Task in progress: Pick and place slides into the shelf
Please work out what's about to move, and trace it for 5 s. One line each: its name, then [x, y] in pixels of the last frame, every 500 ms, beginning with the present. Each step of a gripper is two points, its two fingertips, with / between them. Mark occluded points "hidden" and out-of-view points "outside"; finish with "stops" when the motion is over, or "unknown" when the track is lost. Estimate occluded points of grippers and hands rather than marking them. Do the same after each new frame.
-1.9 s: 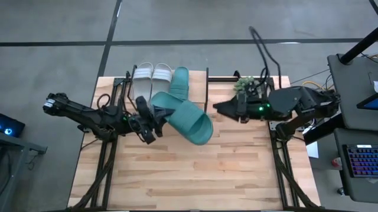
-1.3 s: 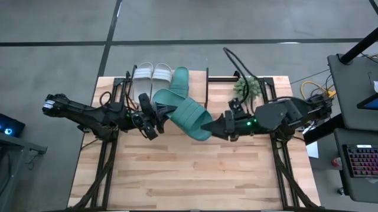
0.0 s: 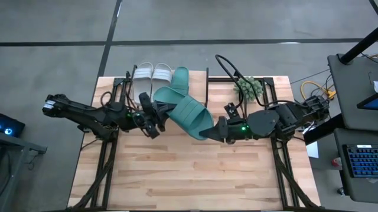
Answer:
teal slide sandal: [184, 112] [183, 105] [197, 86] [207, 72] [207, 76] [203, 79] [202, 80] [201, 81] [200, 81] stops
robot's left gripper: [178, 106]/[179, 108] [177, 92]/[183, 102] [173, 88]/[181, 100] [165, 91]/[174, 103] [159, 91]/[169, 104] [157, 95]/[168, 108] [157, 96]/[167, 109] [157, 96]/[168, 109] [156, 94]/[167, 107] stops
robot's right gripper: [199, 133]/[200, 134] [198, 129]/[199, 129] [202, 112]/[203, 113] [208, 98]/[209, 98] [207, 99]/[208, 100] [200, 101]/[200, 101] [201, 100]/[201, 101] [202, 97]/[202, 98] [195, 101]/[196, 101] stops

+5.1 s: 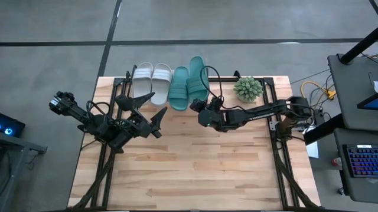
teal slide sandal: [198, 81] [198, 83] [195, 85] [194, 88] [195, 88] [195, 87] stops
robot's left gripper: [155, 93]/[166, 106] [155, 93]/[166, 106] [155, 93]/[167, 106] [155, 93]/[167, 107] [155, 93]/[167, 107] [155, 93]/[167, 107] [155, 93]/[167, 107] [155, 93]/[167, 107] [155, 93]/[167, 107] [154, 90]/[165, 103] [146, 73]/[158, 86]
robot's right gripper: [194, 101]/[195, 101] [193, 105]/[194, 105] [191, 107]/[191, 107] [188, 104]/[188, 104] [187, 106]/[188, 108] [189, 106]/[190, 107] [188, 104]/[189, 105] [187, 103]/[188, 105] [184, 104]/[188, 108] [182, 108]/[188, 114] [176, 112]/[182, 117]

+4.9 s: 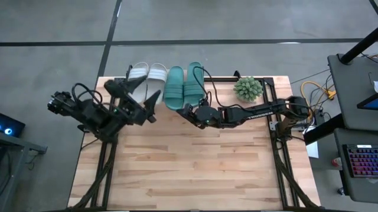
robot's left gripper: [148, 77]/[160, 90] [139, 63]/[153, 76] [134, 58]/[151, 72] [128, 58]/[145, 70] [118, 55]/[134, 67] [128, 68]/[136, 82] [124, 73]/[128, 86] [119, 75]/[121, 86] [119, 77]/[121, 88] [120, 87]/[119, 97] [124, 94]/[123, 104]
robot's right gripper: [177, 111]/[184, 116] [174, 116]/[182, 120] [181, 105]/[189, 107] [203, 89]/[210, 88] [212, 79]/[217, 75] [232, 70]/[233, 63] [254, 67]/[250, 58] [277, 73]/[269, 65] [289, 80]/[281, 73] [293, 85]/[285, 78] [290, 89]/[283, 82]

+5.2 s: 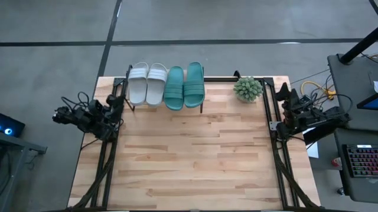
robot's left gripper: [129, 97]/[128, 108] [134, 102]/[134, 113] [142, 110]/[143, 121] [145, 114]/[147, 124] [148, 122]/[148, 122] [149, 130]/[149, 130] [150, 131]/[150, 131] stops
robot's right gripper: [291, 89]/[283, 83] [285, 90]/[278, 84] [257, 103]/[255, 96] [247, 110]/[246, 106] [240, 115]/[240, 115] [236, 130]/[236, 130] [236, 135]/[236, 135] stops

